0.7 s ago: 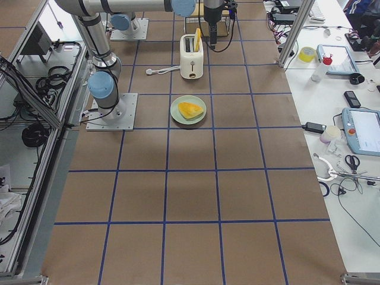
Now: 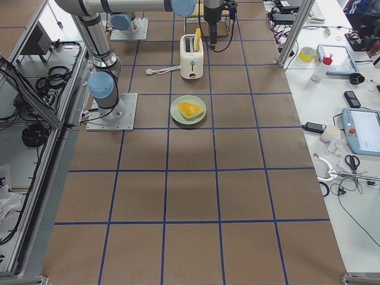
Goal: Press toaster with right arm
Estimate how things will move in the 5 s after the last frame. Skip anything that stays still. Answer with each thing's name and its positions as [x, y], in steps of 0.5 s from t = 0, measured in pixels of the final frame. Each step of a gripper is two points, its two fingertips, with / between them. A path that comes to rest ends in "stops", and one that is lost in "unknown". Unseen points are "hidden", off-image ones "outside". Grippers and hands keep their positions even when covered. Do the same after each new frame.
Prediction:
black robot gripper: [213, 49]/[213, 47] [212, 44]/[212, 42] [210, 39]/[211, 38] [208, 38]/[209, 37] [204, 44]/[206, 43] [198, 54]/[201, 53] [192, 65]/[195, 65] [192, 67]/[195, 67] [192, 71]/[194, 71] [192, 74]/[194, 74] [194, 70]/[196, 70]

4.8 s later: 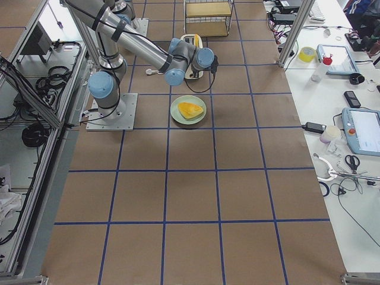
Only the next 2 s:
black robot gripper: [192, 74]/[195, 74] [197, 65]/[199, 64] [202, 56]/[203, 55] [206, 48]/[208, 47] [211, 49]/[212, 47]

